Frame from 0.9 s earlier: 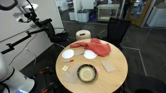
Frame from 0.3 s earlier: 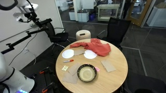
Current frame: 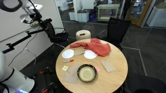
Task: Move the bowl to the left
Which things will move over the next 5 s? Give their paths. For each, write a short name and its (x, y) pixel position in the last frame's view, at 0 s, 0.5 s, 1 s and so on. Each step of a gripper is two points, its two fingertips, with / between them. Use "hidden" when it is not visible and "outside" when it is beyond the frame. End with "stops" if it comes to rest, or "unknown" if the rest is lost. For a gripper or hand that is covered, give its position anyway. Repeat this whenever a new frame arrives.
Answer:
gripper: (49, 31)/(46, 27) (59, 37)/(57, 33) (68, 44)/(66, 40) (75, 49)/(74, 45) (81, 54)/(80, 49) (81, 55)/(80, 50) (82, 58)/(82, 53) (84, 61)/(84, 56) (84, 64)/(85, 59) (85, 67)/(86, 62) (85, 68)/(86, 64)

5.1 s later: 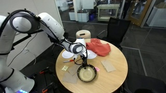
black-rimmed cream bowl: (87, 73) (87, 73) (87, 71) (87, 69) (87, 66) (85, 63) (83, 59) (81, 56) (80, 56) stops
gripper: (85, 68)/(86, 64) (87, 68)/(87, 66) (88, 67)/(88, 66) (89, 64)/(89, 63) (88, 60)/(88, 60) (86, 57)/(86, 56) (83, 54)/(83, 53) (80, 51)/(80, 51) (78, 52)/(78, 52) (79, 52)/(78, 51) (79, 49)/(78, 47)

